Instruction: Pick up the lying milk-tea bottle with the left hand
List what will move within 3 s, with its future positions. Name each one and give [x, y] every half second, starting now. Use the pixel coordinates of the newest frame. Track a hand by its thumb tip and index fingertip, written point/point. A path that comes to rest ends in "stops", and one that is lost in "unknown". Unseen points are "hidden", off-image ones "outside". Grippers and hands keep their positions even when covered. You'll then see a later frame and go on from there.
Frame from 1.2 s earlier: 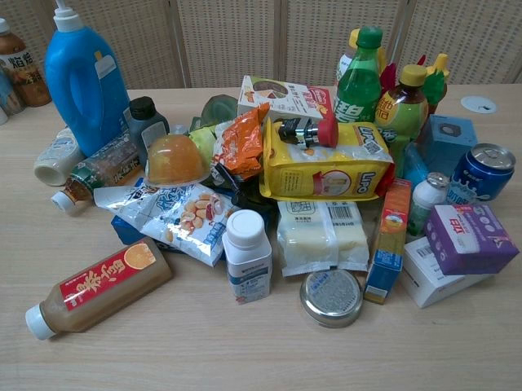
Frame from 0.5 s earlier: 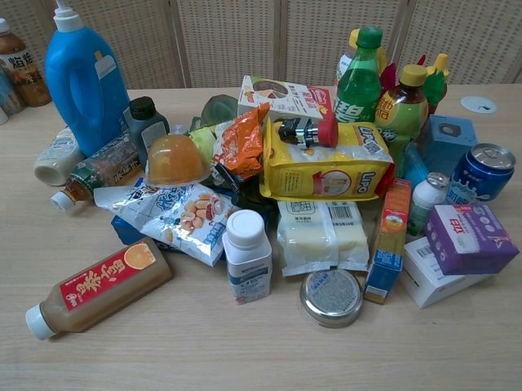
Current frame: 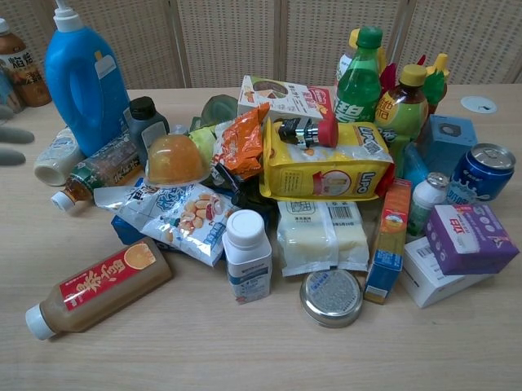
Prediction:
milk-tea bottle with red label and white cap: [102, 288] [102, 288] [102, 288] [102, 288] [102, 290] [85, 280] [44, 210]
left five-fingered robot hand: [0, 175]/[25, 159] [2, 248]/[78, 253] [19, 273]/[113, 289] [52, 275]/[145, 296] [73, 285]/[141, 301] [58, 271]/[120, 280] [12, 192]/[70, 185]

